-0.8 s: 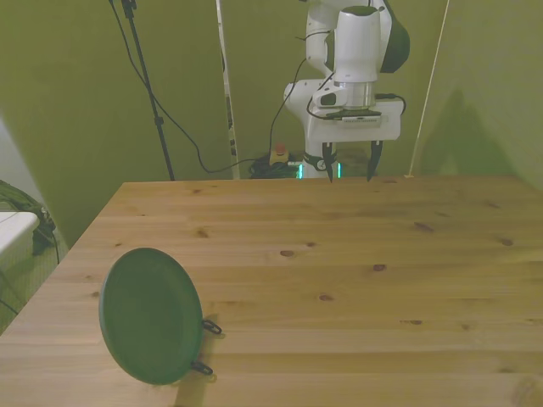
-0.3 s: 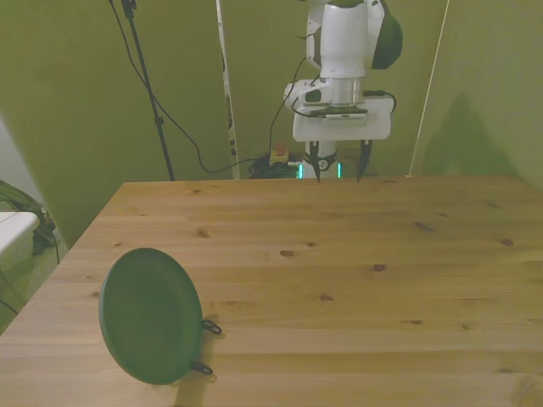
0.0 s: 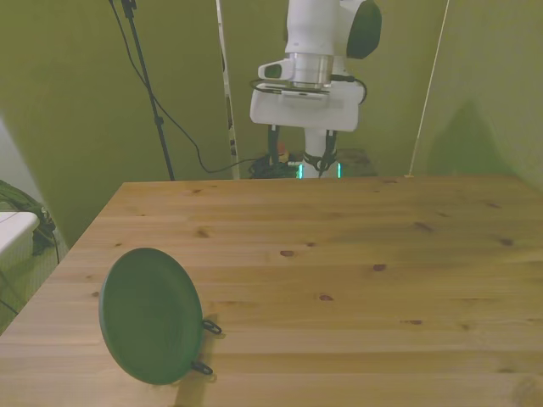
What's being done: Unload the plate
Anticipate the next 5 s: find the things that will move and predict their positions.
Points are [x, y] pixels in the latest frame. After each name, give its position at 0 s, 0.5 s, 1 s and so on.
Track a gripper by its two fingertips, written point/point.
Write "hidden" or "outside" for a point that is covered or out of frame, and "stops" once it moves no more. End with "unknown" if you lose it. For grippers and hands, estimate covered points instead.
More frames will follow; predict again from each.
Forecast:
green plate: [151, 316] [151, 316] [151, 316] [151, 316] [151, 316] [151, 316] [151, 316] [151, 316] [150, 309] [145, 308] [165, 294]
gripper: [270, 169]/[310, 174] [188, 171]/[224, 185] [198, 201]/[233, 216] [148, 219]/[181, 240] [121, 225]/[152, 250] [120, 231]/[150, 256] [121, 234]/[151, 260] [129, 242]/[153, 262] [131, 245]/[139, 252] [135, 249]/[136, 249] [138, 235]/[138, 235]

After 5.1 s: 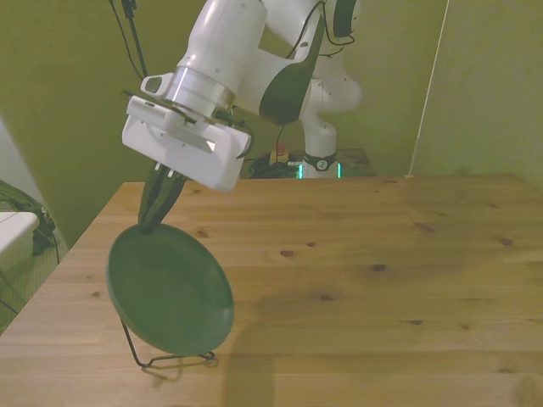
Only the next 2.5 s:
green plate: [170, 290] [302, 260] [318, 255] [310, 257] [302, 260] [302, 260]
gripper: [144, 230]/[144, 230] [254, 211]/[254, 211] [290, 214]/[290, 214] [269, 232]/[269, 232] [246, 240]/[246, 240] [243, 230]/[245, 230]

